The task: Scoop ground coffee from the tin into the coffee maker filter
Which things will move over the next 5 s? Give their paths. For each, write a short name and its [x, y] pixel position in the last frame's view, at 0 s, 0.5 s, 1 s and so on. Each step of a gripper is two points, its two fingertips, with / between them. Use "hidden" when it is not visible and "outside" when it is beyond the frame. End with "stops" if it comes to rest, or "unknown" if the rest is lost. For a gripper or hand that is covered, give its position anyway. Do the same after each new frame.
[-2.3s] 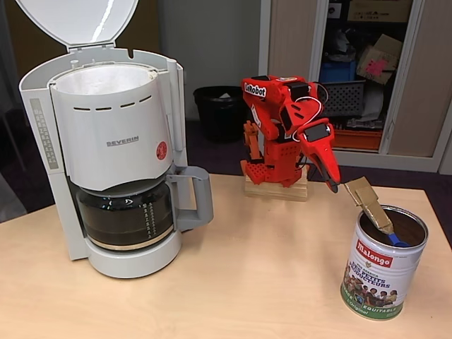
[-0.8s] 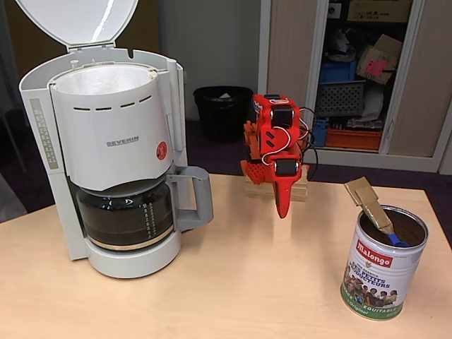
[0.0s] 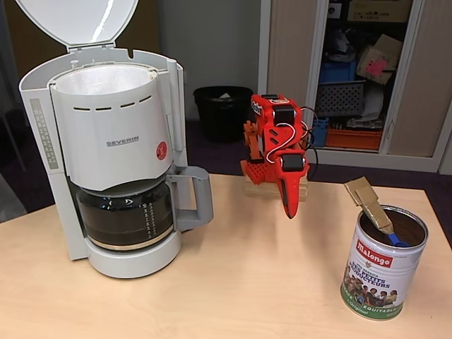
gripper: [291, 219]/[291, 219] [301, 196]/[301, 196] [327, 198]/[336, 186] [342, 199]/[355, 187] [353, 203]/[369, 192] [358, 209]/[376, 200] [362, 214]/[379, 206] [370, 214]/[385, 207] [368, 216]/[380, 210] [369, 216]/[378, 212] [372, 215]/[378, 212]

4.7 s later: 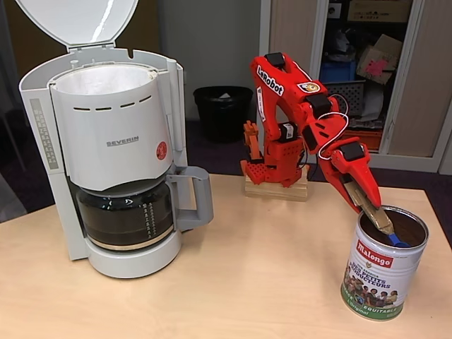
blue scoop with taped handle: [377, 215] [377, 215] [376, 213] [373, 208] [370, 204] [362, 201] [365, 204] [371, 204] [376, 200] [380, 197] [385, 195]
Malongo coffee tin: [383, 262] [383, 262] [384, 263] [382, 263] [380, 263] [380, 263] [380, 263] [379, 261] [377, 257] stops
gripper: [368, 217]/[377, 212] [372, 214]/[376, 212] [370, 212]/[372, 211] [370, 198]/[371, 197] [364, 199]/[365, 198] [354, 196]/[355, 196] [355, 199]/[356, 199] [372, 197]/[374, 197] [376, 194]/[377, 194] [379, 189]/[380, 189] [386, 187]/[387, 186]

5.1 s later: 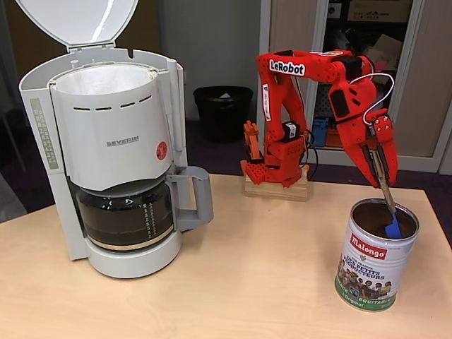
blue scoop with taped handle: [386, 195] [370, 191] [366, 180] [372, 177] [380, 159] [362, 119] [314, 95] [265, 79] [225, 58] [185, 35] [155, 28]
gripper: [385, 187]/[387, 187] [366, 179]/[368, 178] [361, 168]/[362, 167] [375, 168]/[376, 167] [378, 145]/[378, 144] [366, 101]/[366, 100] [315, 82]/[315, 80] [269, 73]/[269, 72] [221, 43]/[221, 41] [170, 28]/[169, 26] [167, 24]/[167, 22]

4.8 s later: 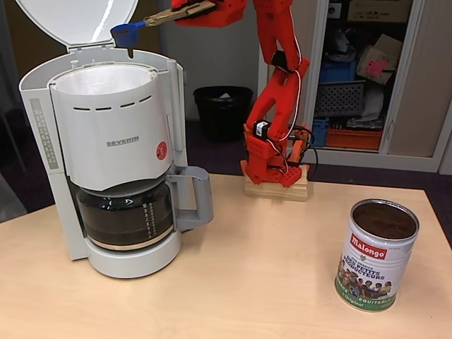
blue scoop with taped handle: [161, 21] [147, 38] [136, 58] [139, 57] [147, 57] [141, 47] [134, 28] [135, 26] [136, 23] [139, 20] [147, 12]
gripper: [172, 19]/[172, 17] [158, 32]/[157, 30] [146, 52]/[145, 51] [151, 49]/[150, 48] [159, 50]/[158, 50] [150, 33]/[150, 33] [145, 14]/[144, 14] [151, 17]/[151, 18] [152, 15]/[152, 16] outside [167, 1]/[166, 1]

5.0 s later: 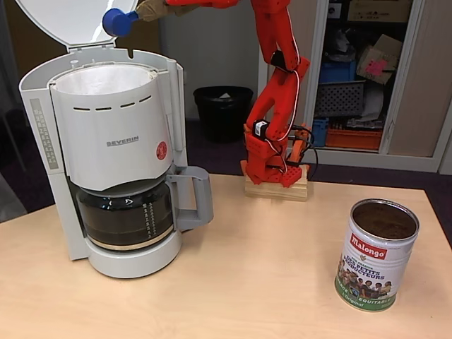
blue scoop with taped handle: [147, 12] [199, 43] [253, 78] [310, 119] [367, 160] [377, 191] [377, 210] [381, 213] stops
gripper: [167, 1]/[166, 1] [189, 46]/[188, 44] [285, 82]/[285, 80] [345, 112]/[345, 112] [379, 146]/[379, 146] [381, 181]/[381, 180] [382, 206]/[382, 206] [386, 208]/[387, 208] [395, 211]/[399, 210] [394, 209]/[401, 209] [395, 201]/[402, 201]

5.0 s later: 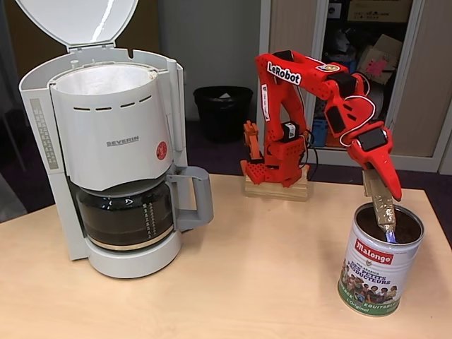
blue scoop with taped handle: [384, 214] [382, 215] [377, 214] stops
gripper: [395, 201]/[402, 201] [391, 200]/[399, 201] [382, 184]/[389, 184] [384, 179]/[391, 178] [357, 174]/[363, 169] [295, 198]/[295, 198] [283, 209]/[283, 209] [261, 214]/[261, 214] [261, 209]/[261, 209] [270, 209]/[270, 209] [267, 217]/[267, 217]

